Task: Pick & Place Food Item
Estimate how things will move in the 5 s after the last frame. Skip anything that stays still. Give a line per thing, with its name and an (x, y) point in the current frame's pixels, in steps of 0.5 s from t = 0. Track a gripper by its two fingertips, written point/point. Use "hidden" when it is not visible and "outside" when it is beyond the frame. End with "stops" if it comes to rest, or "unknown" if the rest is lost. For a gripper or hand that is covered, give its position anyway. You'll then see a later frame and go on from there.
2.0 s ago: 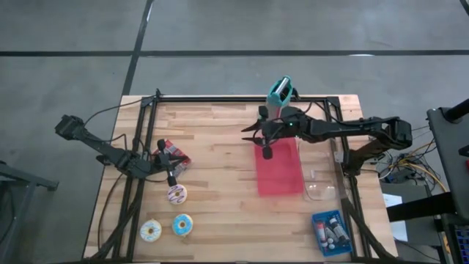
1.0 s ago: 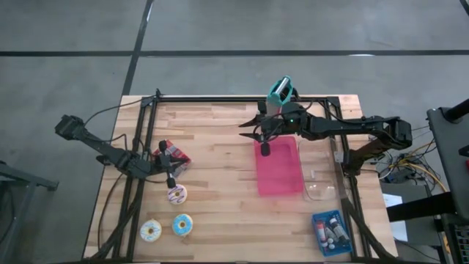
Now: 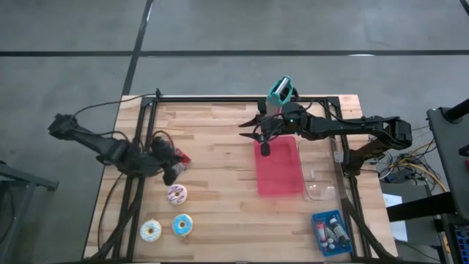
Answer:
red and clear snack packet: (171, 158) (171, 158) (171, 158) (171, 158) (172, 158) (172, 158) (173, 158) (173, 158) (173, 158) (174, 158) (184, 154)
robot's left gripper: (183, 158)/(183, 158) (186, 155)/(186, 156) (176, 156)/(182, 157) (171, 159)/(181, 158) (170, 163)/(180, 162) (174, 166)/(183, 166) (175, 166)/(184, 166) (177, 166)/(182, 165) (179, 165)/(181, 165) (181, 164)/(181, 164) (191, 155)/(191, 155)

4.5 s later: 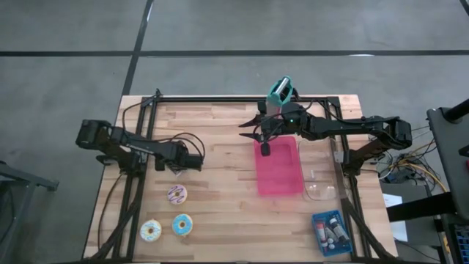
red and clear snack packet: (174, 158) (184, 154) (195, 150) (206, 146) (218, 144) (233, 145) (246, 154) (258, 159) (264, 160) (268, 159) (272, 161)
robot's left gripper: (181, 164)/(181, 164) (191, 155)/(191, 155) (198, 149)/(198, 149) (206, 145)/(207, 145) (215, 145)/(215, 145) (231, 147)/(231, 147) (240, 157)/(240, 157) (250, 162)/(250, 162) (265, 155)/(265, 155) (266, 158)/(266, 158) (267, 164)/(267, 164)

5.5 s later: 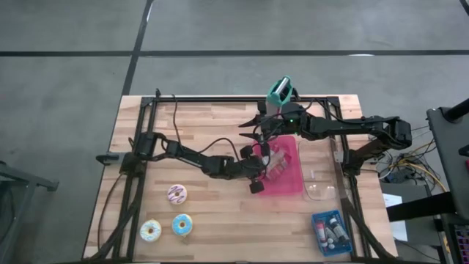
robot's left gripper: (266, 168)/(266, 168) (266, 167)/(267, 171) (265, 163)/(267, 170) (256, 157)/(259, 164) (239, 156)/(242, 163) (218, 156)/(221, 163) (217, 162)/(220, 169) (209, 169)/(213, 175) (187, 190)/(192, 196) (178, 193)/(183, 198) (179, 193)/(184, 197)

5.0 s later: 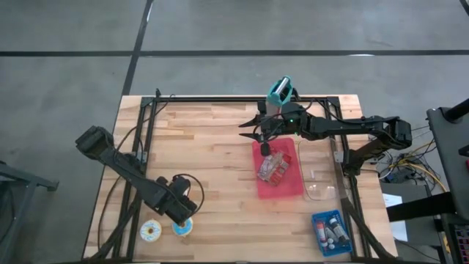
purple-striped donut: (178, 194) (178, 194) (179, 194) (183, 193) (198, 190) (213, 187) (227, 186) (233, 194) (238, 202) (242, 207) (242, 207)
robot's left gripper: (179, 193)/(184, 197) (178, 193)/(183, 198) (179, 194)/(183, 198) (182, 195)/(183, 196) (190, 191)/(191, 192) (213, 185)/(213, 186) (229, 194)/(229, 196) (237, 205)/(237, 207) (241, 209)/(240, 211) (241, 210)/(241, 212) (240, 211)/(239, 217)

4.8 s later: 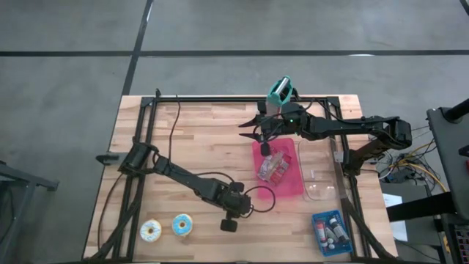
robot's left gripper: (241, 210)/(240, 214) (241, 208)/(239, 217) (236, 195)/(233, 205) (209, 187)/(205, 197) stops
robot's right gripper: (239, 134)/(238, 128) (239, 134)/(238, 128) (239, 134)/(238, 128) (239, 134)/(238, 128) (239, 136)/(238, 130) (237, 139)/(236, 133) (242, 169)/(241, 164) (241, 212)/(240, 208) (238, 213)/(238, 210) (243, 214)/(244, 211) (241, 220)/(242, 213)

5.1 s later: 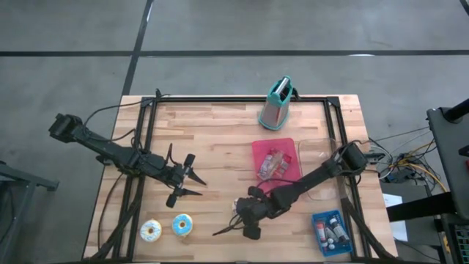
purple-striped donut: (242, 207) (242, 207) (242, 207) (237, 210) (233, 201) hidden hidden hidden hidden hidden hidden
robot's right gripper: (242, 220)/(243, 212) (243, 218)/(244, 211) (243, 216)/(244, 213) (239, 217)/(239, 216) (238, 206)/(238, 204) (265, 189)/(266, 188) (281, 180)/(282, 179) (306, 168)/(307, 168) (312, 176)/(314, 176) (312, 183)/(314, 182) (311, 183)/(312, 183)

